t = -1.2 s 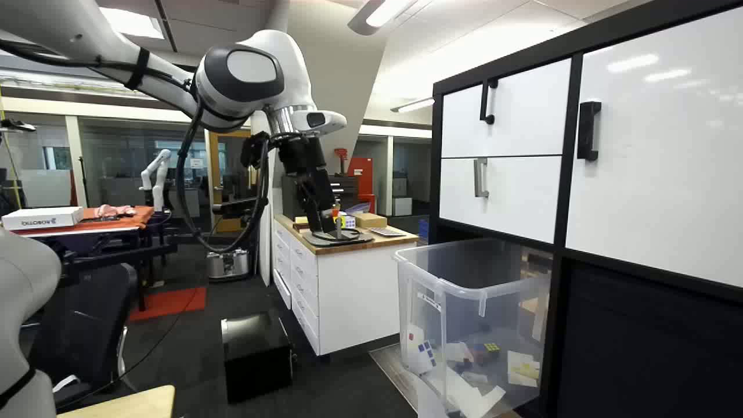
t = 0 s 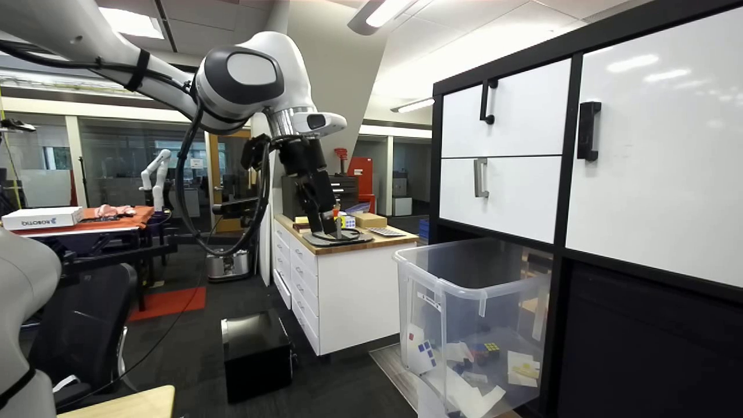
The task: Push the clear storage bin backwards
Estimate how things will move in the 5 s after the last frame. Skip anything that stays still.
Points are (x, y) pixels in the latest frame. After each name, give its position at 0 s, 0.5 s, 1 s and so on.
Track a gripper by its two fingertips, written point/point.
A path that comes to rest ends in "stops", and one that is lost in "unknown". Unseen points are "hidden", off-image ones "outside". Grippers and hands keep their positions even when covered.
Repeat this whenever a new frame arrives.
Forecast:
clear plastic storage bin: (475, 329) (475, 329) (475, 329) (475, 329) (475, 329) (479, 327) (483, 326) (490, 323) (498, 319) (504, 316) (504, 316)
black robot gripper: (330, 232)/(322, 233) (344, 264)/(339, 266) (362, 282)/(358, 283) (382, 293)/(377, 292) (402, 303)/(397, 302) (425, 303)/(420, 301) (448, 303)/(443, 300) (459, 297)/(454, 293) (470, 291)/(465, 287) (477, 286)/(472, 282) (461, 286)/(457, 283)

